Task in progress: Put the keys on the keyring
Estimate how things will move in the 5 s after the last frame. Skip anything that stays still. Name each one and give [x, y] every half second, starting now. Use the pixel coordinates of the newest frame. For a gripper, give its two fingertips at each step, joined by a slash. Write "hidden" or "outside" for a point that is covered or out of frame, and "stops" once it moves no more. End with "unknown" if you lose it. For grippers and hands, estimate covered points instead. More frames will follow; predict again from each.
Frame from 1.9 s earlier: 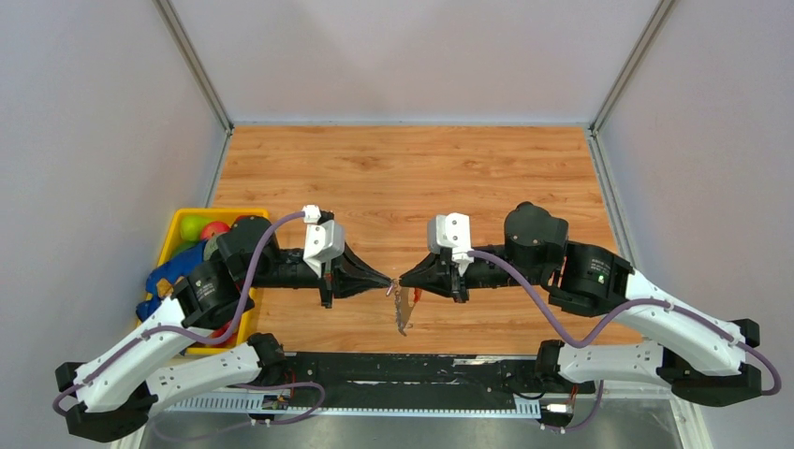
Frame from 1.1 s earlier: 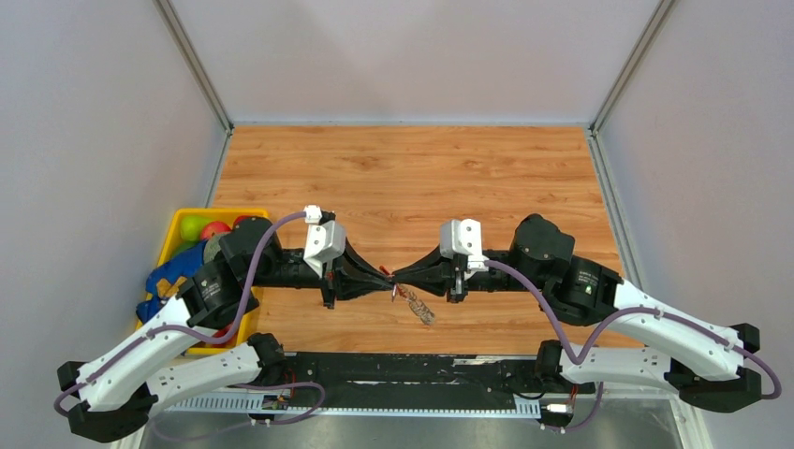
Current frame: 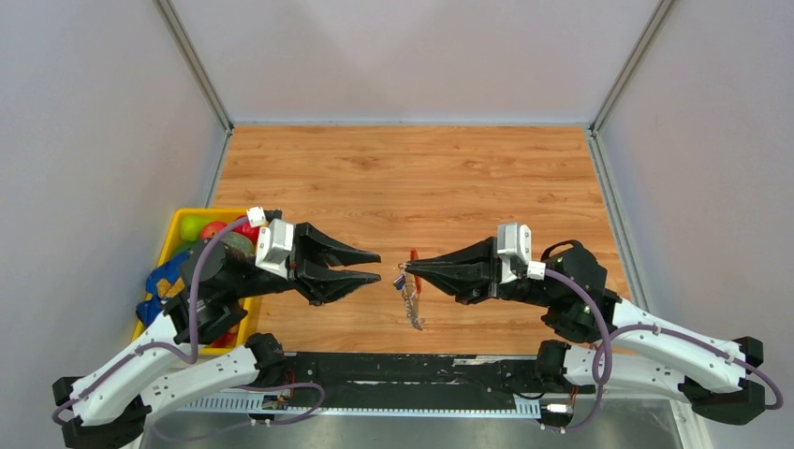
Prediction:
metal keyring holder with red handle: [412, 291] [407, 287] [398, 281] [396, 281] [405, 286] [401, 285] stops
robot's left gripper: [381, 258]/[382, 275] [392, 257]/[392, 269] [393, 260]/[393, 264] [391, 262]/[391, 265] [382, 251]/[383, 270] [390, 256]/[390, 262] [390, 257]/[390, 262] [391, 259]/[391, 262] [392, 257]/[392, 257] [395, 260]/[395, 260] [392, 267]/[392, 267]
robot's right gripper: [406, 266]/[406, 266] [405, 260]/[405, 260] [402, 257]/[402, 257] [398, 257]/[398, 257] [399, 259]/[399, 259] [396, 261]/[396, 261] [394, 261]/[394, 261] [392, 261]/[392, 261] [394, 262]/[394, 260] [408, 269]/[409, 254] [395, 280]/[396, 267]

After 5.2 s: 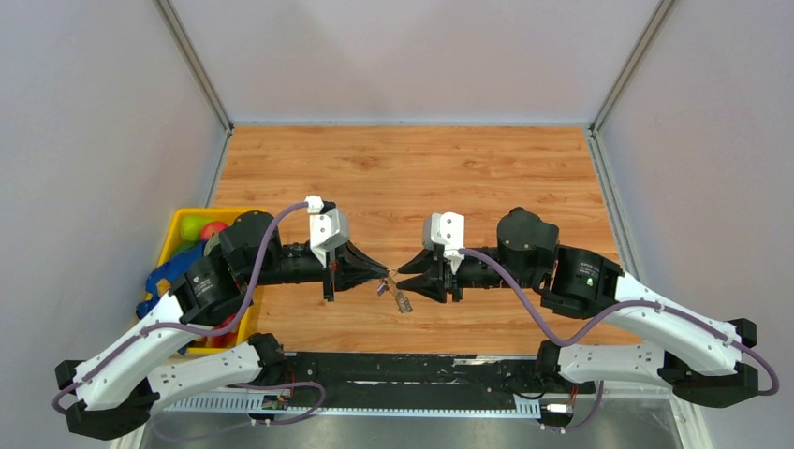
metal keyring holder with red handle: [398, 293] [389, 310] [383, 307] [385, 302] [391, 300] [393, 297] [388, 296] [394, 296] [395, 294] stops
robot's left gripper: [388, 273]/[388, 273] [384, 285]/[384, 285] [383, 286]/[383, 286] [372, 276]/[373, 289] [369, 270]/[371, 287] [375, 270]/[376, 281] [382, 272]/[382, 279] [384, 278]/[384, 278] [385, 280]/[385, 280] [387, 278]/[387, 278] [376, 261]/[380, 281]
robot's right gripper: [397, 283]/[398, 270] [390, 285]/[391, 272] [387, 285]/[387, 284] [389, 282]/[389, 282] [392, 277]/[392, 277] [392, 276]/[392, 275] [391, 274]/[391, 274] stops

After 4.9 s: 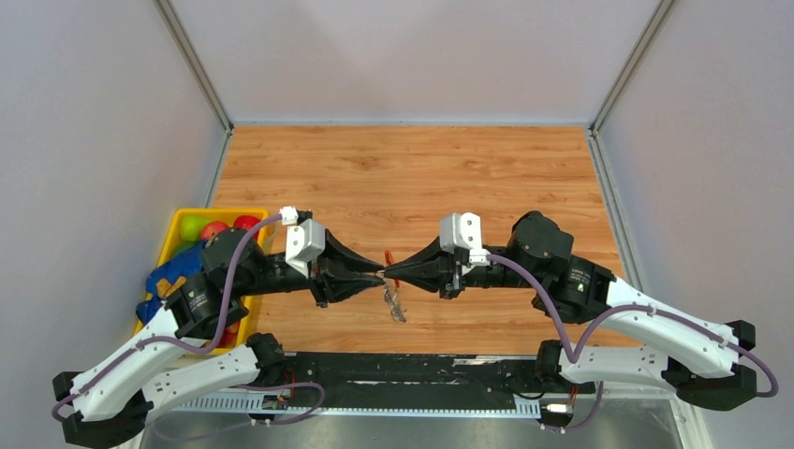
metal keyring holder with red handle: [393, 291] [393, 283] [387, 266] [385, 248] [389, 247] [383, 232] [385, 232] [391, 232] [411, 237] [423, 246] [429, 251]
blue-headed key: [387, 289] [384, 280] [385, 251] [387, 238] hidden hidden [376, 215] [405, 223] [427, 230] [442, 246] [449, 254]
robot's left gripper: [385, 269]/[386, 280] [360, 253]/[368, 278] [368, 254]/[379, 275] [364, 248]/[379, 269] [356, 247]/[371, 269] [350, 248]/[366, 270] [347, 248]/[364, 270] [351, 248]/[368, 270] stops
robot's right gripper: [384, 272]/[384, 272] [388, 267]/[388, 267] [389, 238]/[389, 238] [388, 224]/[388, 223] [393, 229]/[394, 229] [386, 208]/[386, 208] [391, 210]/[391, 210] [415, 224]/[415, 224] [441, 234]/[441, 234] [457, 254]/[459, 254] [458, 245]/[481, 245]

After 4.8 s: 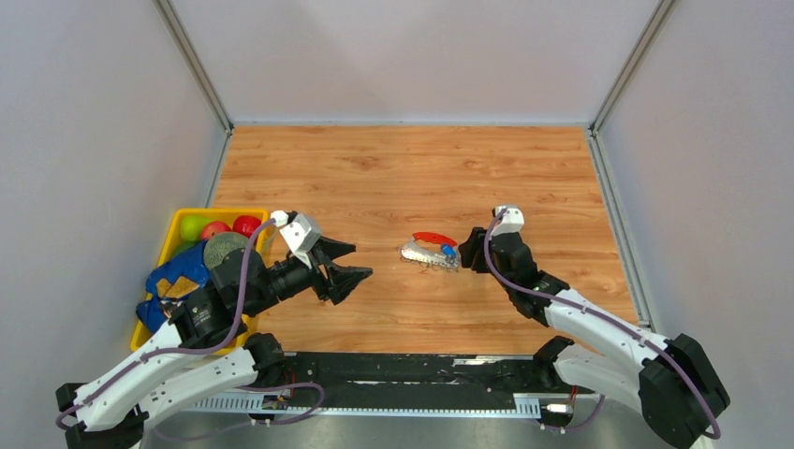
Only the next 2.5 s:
robot's left gripper: [356, 247]/[373, 269] [350, 238]/[374, 265] [347, 208]/[380, 231] [330, 189]/[367, 194] [318, 218]/[353, 218] [317, 228]/[352, 229]
robot's right gripper: [460, 247]/[477, 247] [451, 222]/[486, 220] [435, 190]/[474, 185] [428, 185]/[468, 183] [447, 224]/[486, 223] [453, 224]/[491, 225]

